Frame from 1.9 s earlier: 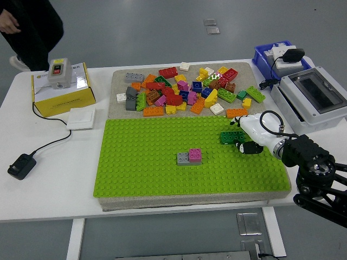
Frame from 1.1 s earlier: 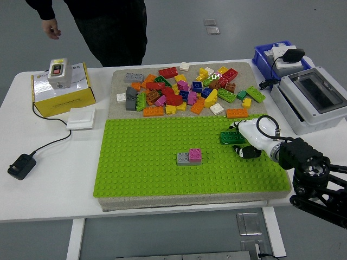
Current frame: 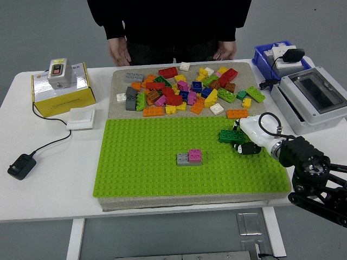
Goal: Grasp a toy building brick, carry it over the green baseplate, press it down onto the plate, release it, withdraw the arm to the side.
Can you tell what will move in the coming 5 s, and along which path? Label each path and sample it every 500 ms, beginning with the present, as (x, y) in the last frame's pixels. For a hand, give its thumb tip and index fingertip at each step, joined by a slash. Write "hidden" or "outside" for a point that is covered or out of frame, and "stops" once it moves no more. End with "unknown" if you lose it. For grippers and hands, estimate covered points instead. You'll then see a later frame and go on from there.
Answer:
dark green toy brick: (232, 136) (230, 137) (219, 155) (215, 160) (216, 162) (214, 163) (211, 163) (211, 162) stops
white and black robot hand: (232, 142)/(234, 130) (229, 144)/(232, 131) (220, 162)/(221, 148) (216, 167)/(217, 153) (217, 169)/(217, 155) (215, 171)/(215, 156) (212, 170)/(212, 156) (213, 169)/(211, 154) (213, 164)/(206, 150) (214, 158)/(205, 144) (216, 161)/(207, 149)
human hand on the left: (130, 60)/(128, 65) (128, 64)/(120, 68) stops

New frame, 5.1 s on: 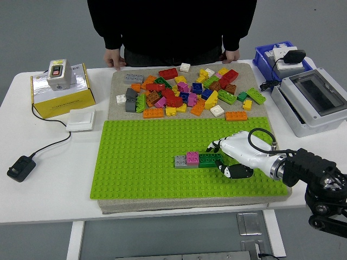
white and black robot hand: (217, 161)/(207, 151) (216, 157)/(208, 157) (213, 158)/(207, 159) (211, 159)/(205, 160) (211, 159)/(205, 161) (212, 157)/(205, 159) (215, 139)/(204, 141) (230, 109)/(217, 103) (248, 99)/(241, 79) (261, 75)/(246, 76) (262, 77)/(247, 79)
human hand on the left: (126, 65)/(119, 70) (126, 65)/(119, 70) (126, 65)/(119, 70) (126, 65)/(119, 70) (126, 65)/(119, 70) (126, 65)/(119, 70) (122, 55)/(117, 61) (102, 19)/(110, 25) outside outside outside
human hand on the right: (220, 59)/(224, 63) (220, 59)/(224, 63) (220, 59)/(224, 63) (220, 59)/(224, 63) (219, 59)/(224, 63) (219, 58)/(223, 63) (212, 54)/(215, 60) (188, 52)/(195, 57) outside outside outside

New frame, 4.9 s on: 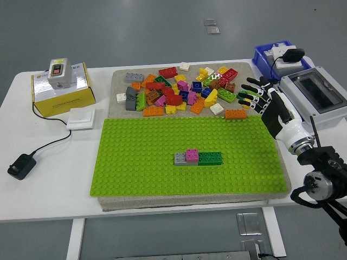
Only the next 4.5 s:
white and black robot hand: (262, 78)/(247, 79) (265, 75)/(248, 77) (268, 73)/(251, 75) (267, 69)/(252, 72) (252, 92)/(254, 70) (252, 90)/(259, 66) (244, 90)/(250, 71) (238, 91)/(242, 75) (243, 85)/(247, 71) (241, 88)/(246, 75)

